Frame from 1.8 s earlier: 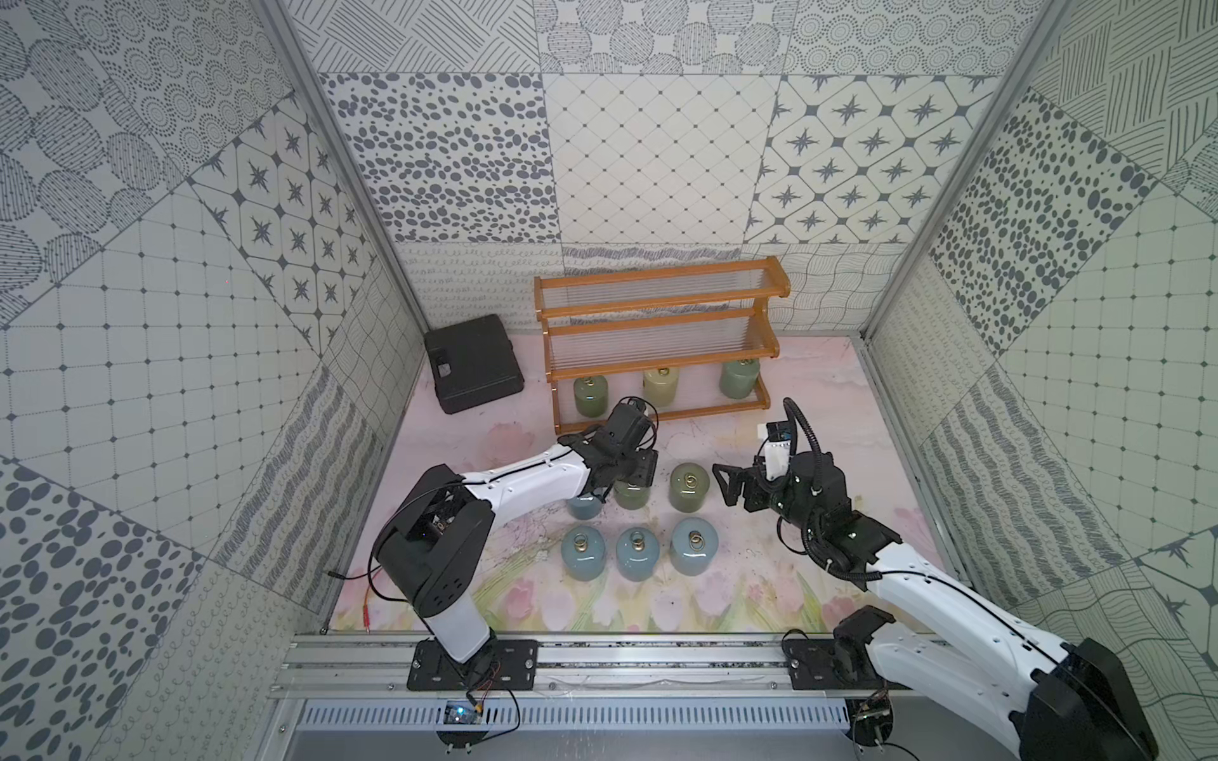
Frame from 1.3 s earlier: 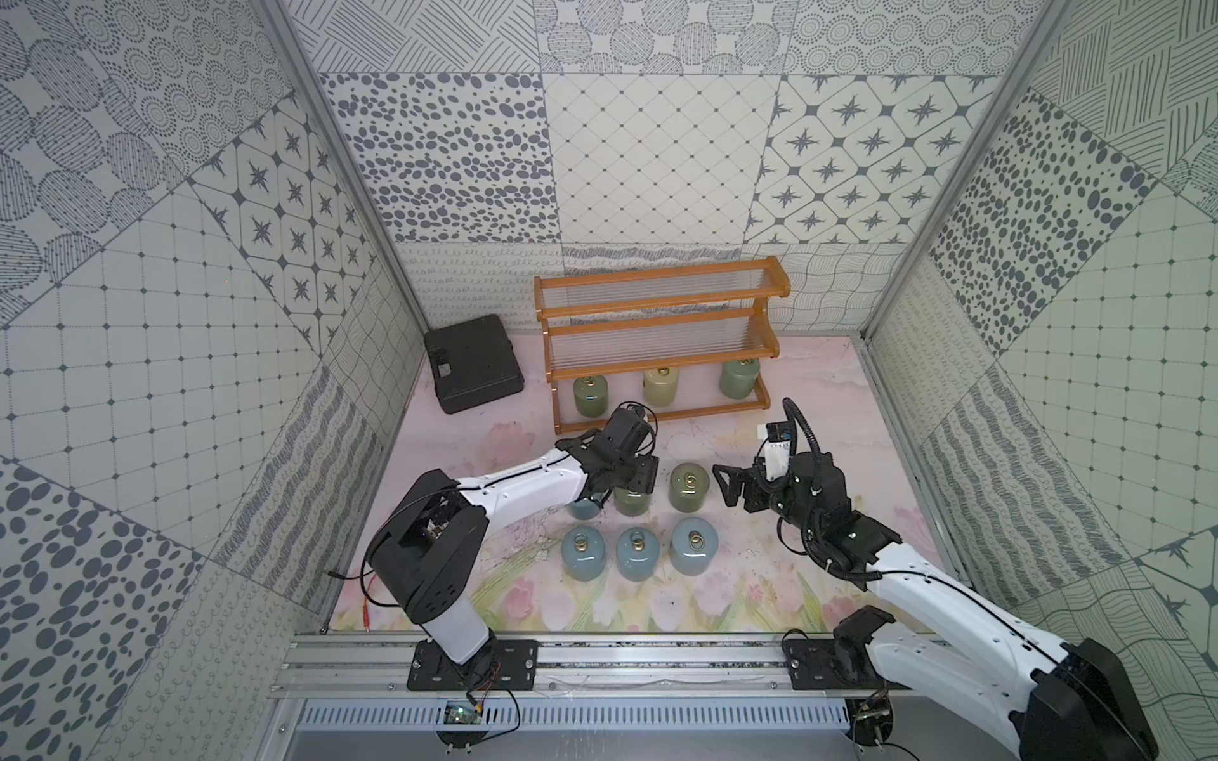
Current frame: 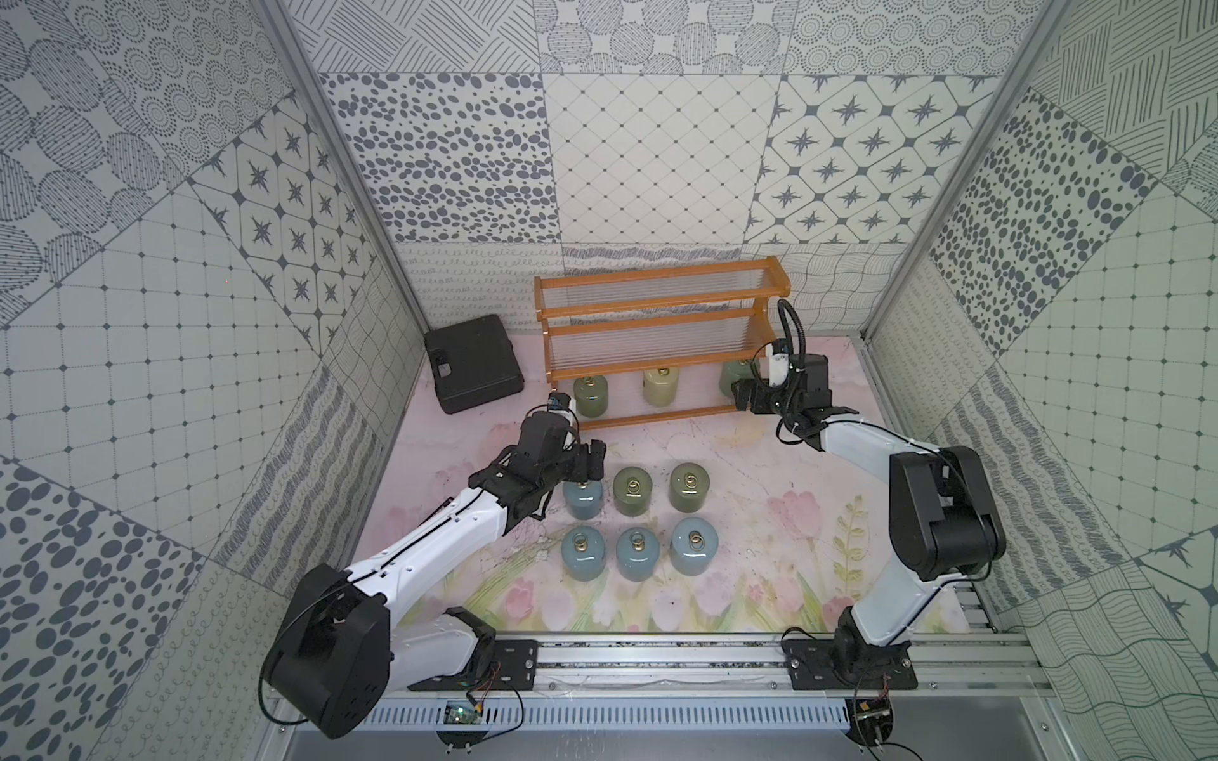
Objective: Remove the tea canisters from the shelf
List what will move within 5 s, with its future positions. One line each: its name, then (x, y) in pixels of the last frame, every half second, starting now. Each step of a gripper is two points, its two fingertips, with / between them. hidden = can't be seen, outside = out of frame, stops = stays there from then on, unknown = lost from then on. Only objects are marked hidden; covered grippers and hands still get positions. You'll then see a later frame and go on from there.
sage green tea canister: (738, 377) (738, 377) (738, 377) (738, 377) (737, 380) (733, 386) (726, 393) (711, 406) (698, 419) (689, 426) (684, 429)
robot's left gripper: (560, 444)/(604, 448) (549, 451)/(595, 453) (548, 454)/(593, 455) stops
robot's right gripper: (731, 386)/(770, 386) (722, 369)/(760, 366) (721, 369)/(758, 367) (720, 372)/(757, 369) (723, 375)/(755, 372) (722, 383)/(754, 380) (714, 392)/(745, 387) (697, 409)/(728, 400) (685, 423)/(715, 411) (678, 432)/(706, 418) (674, 434)/(702, 420)

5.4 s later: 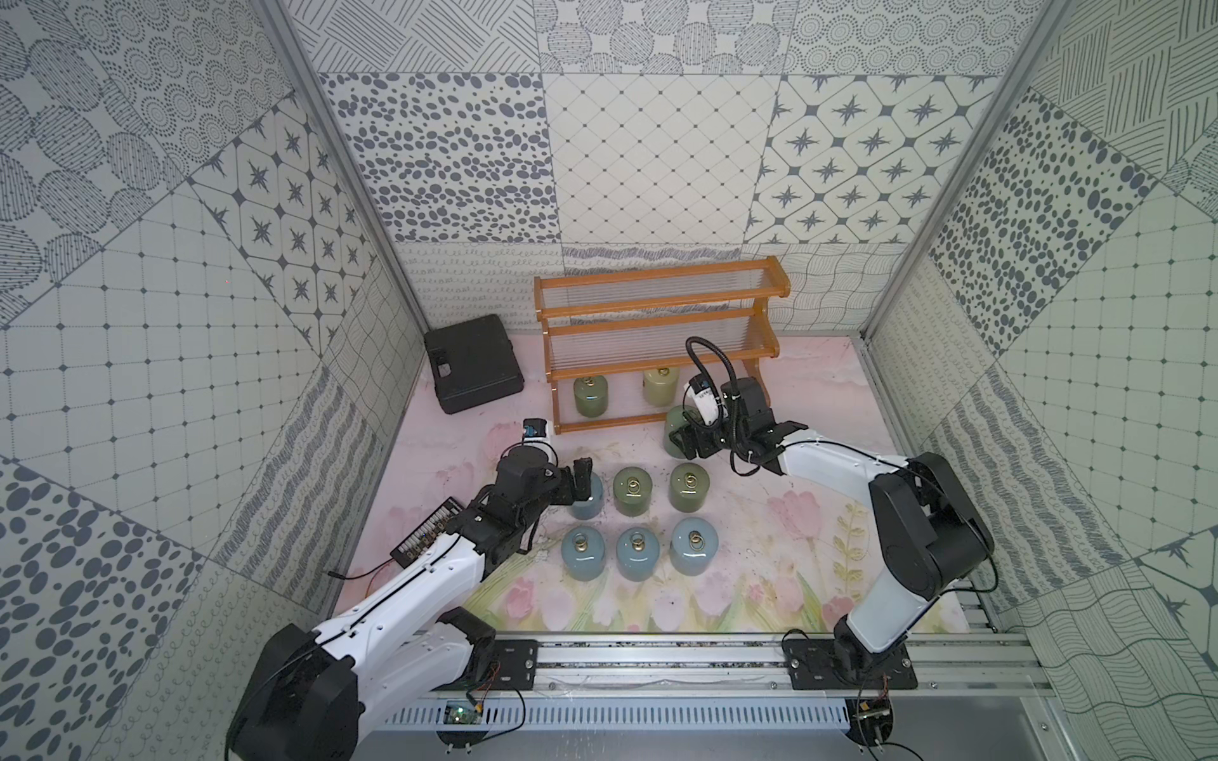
robot's left gripper: (544, 462)/(590, 462) (544, 463)/(589, 462) (544, 463)/(589, 462) (545, 462)/(590, 462) (550, 452)/(596, 452) (563, 433)/(608, 433) (579, 408)/(623, 409) (580, 402)/(623, 404) (576, 397)/(619, 398) stops
robot's right gripper: (670, 437)/(698, 422) (673, 441)/(702, 426) (673, 444)/(702, 429) (672, 444)/(703, 428) (668, 438)/(702, 420) (679, 421)/(716, 405) (691, 424)/(729, 409) (695, 426)/(733, 413) stops

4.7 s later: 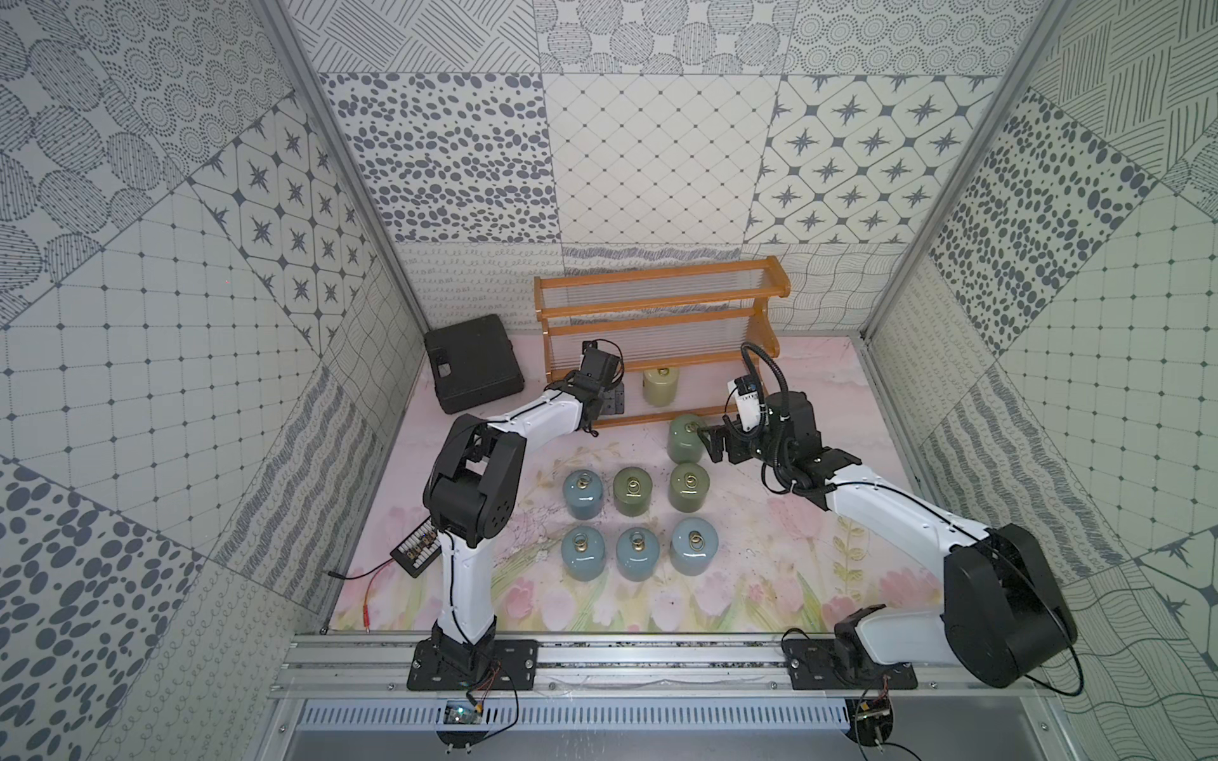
olive green tea canister: (590, 396) (592, 396) (593, 398) (593, 407) (592, 420) (590, 429) (587, 436) stops
robot's left gripper: (574, 395)/(615, 395) (578, 392)/(615, 392) (582, 392)/(616, 392) (583, 397)/(618, 398) (581, 415)/(617, 417) (581, 426)/(617, 429) (575, 434)/(612, 438) (571, 440)/(607, 444) stops

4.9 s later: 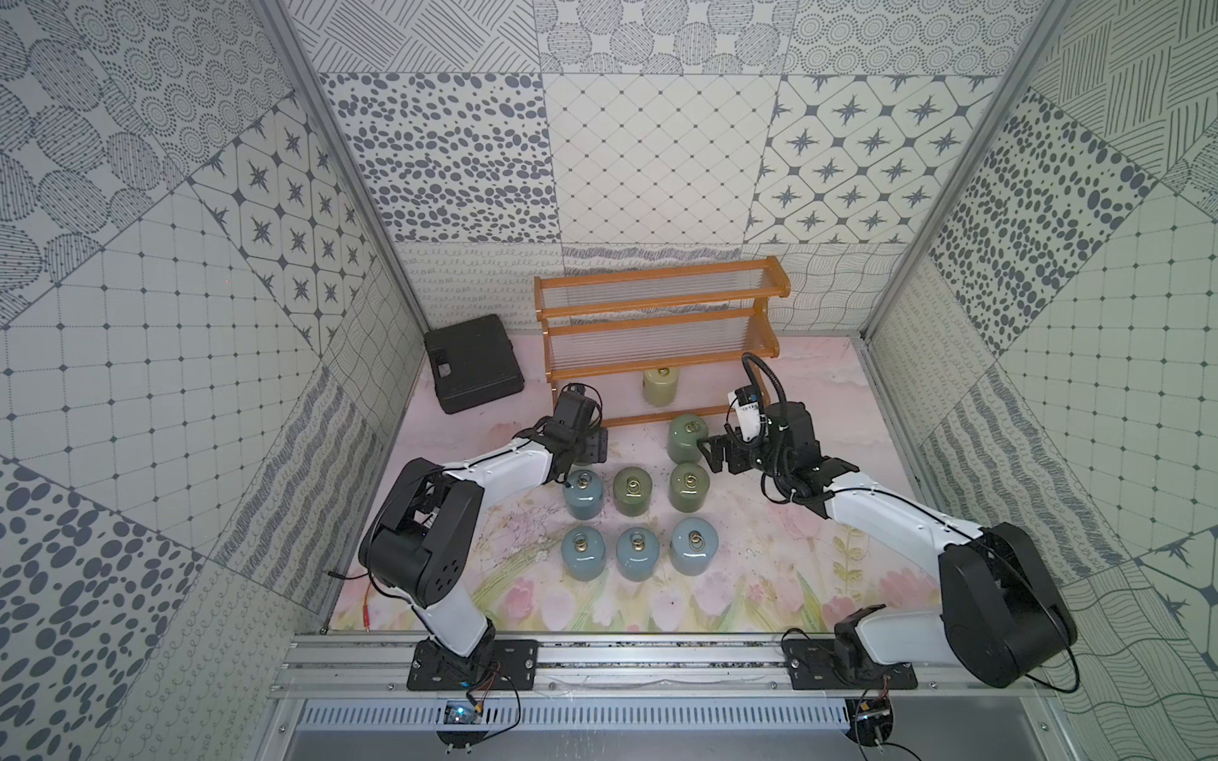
robot's left gripper: (565, 438)/(602, 441) (564, 441)/(604, 444) (561, 430)/(604, 433) (550, 419)/(597, 420) (538, 429)/(586, 431) (533, 439)/(581, 441) (533, 441)/(580, 443) stops
robot's right gripper: (698, 443)/(735, 431) (698, 443)/(736, 431) (699, 443)/(737, 432) (688, 423)/(726, 409) (665, 406)/(703, 394) (652, 390)/(689, 379) (646, 391)/(684, 380) (644, 388)/(682, 378) (643, 382)/(681, 374) stops

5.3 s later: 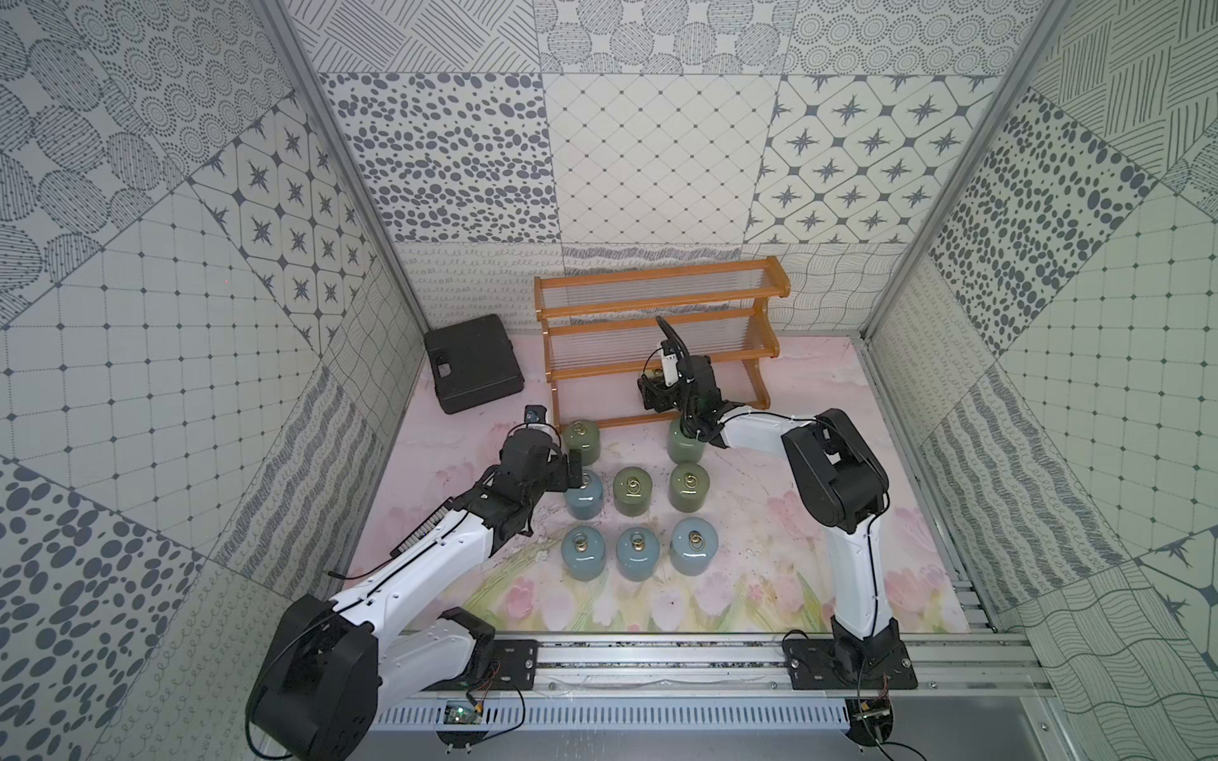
pale yellow tea canister: (655, 388) (653, 390) (652, 392) (650, 395) (647, 402) (643, 413) (639, 424) (635, 430) stops
robot's right gripper: (637, 382)/(669, 373) (635, 388)/(666, 377) (637, 393)/(668, 381) (634, 395)/(664, 382) (629, 404)/(658, 390) (627, 416)/(656, 401) (623, 428)/(651, 410) (620, 435)/(648, 417) (618, 442)/(645, 421) stops

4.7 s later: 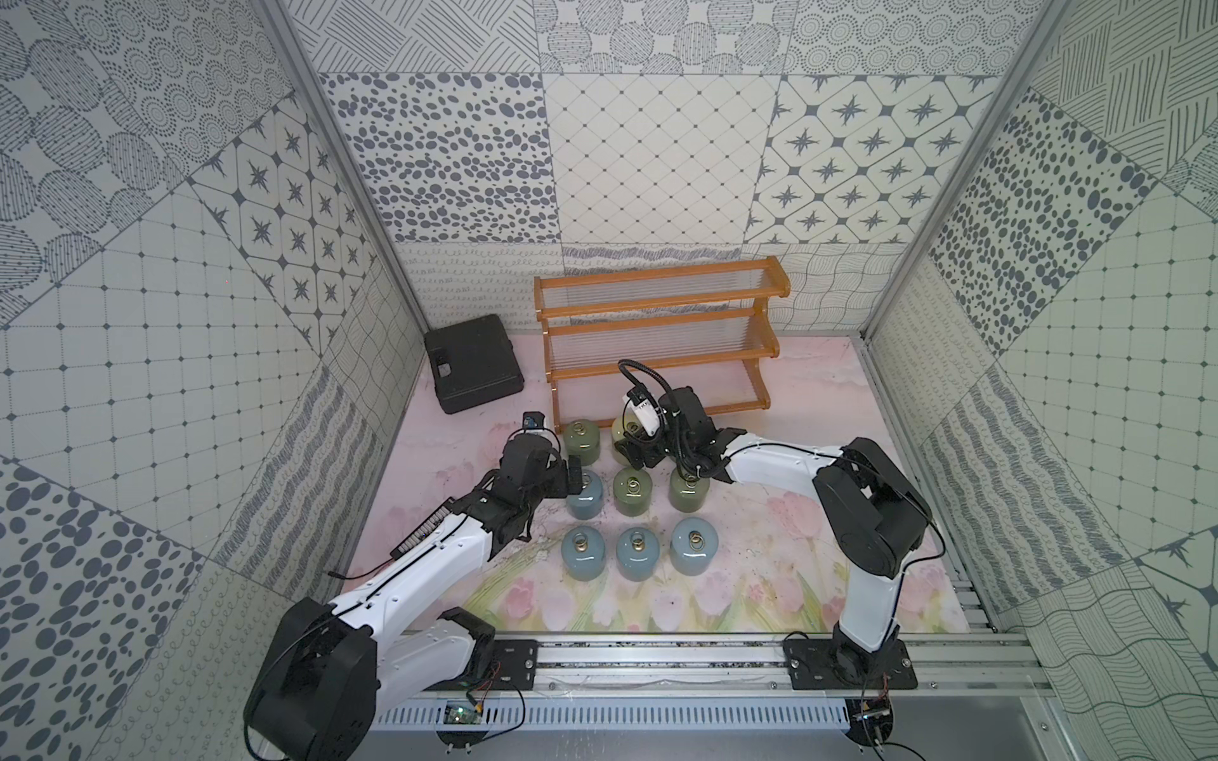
robot's left gripper: (530, 460)/(578, 460) (531, 461)/(578, 461) (531, 461)/(578, 461) (531, 461)/(578, 460) (531, 460)/(578, 460) (530, 460)/(578, 460) (530, 460)/(577, 459) (526, 453)/(574, 453) (498, 446)/(545, 442) (492, 456)/(538, 455) (481, 448)/(526, 444)
robot's right gripper: (617, 445)/(644, 424) (618, 445)/(645, 423) (618, 444)/(645, 423) (617, 443)/(645, 421) (617, 440)/(646, 418) (617, 440)/(646, 418) (617, 441)/(646, 418) (625, 425)/(659, 400) (725, 389)/(768, 380) (769, 443)/(814, 444) (776, 436)/(821, 438)

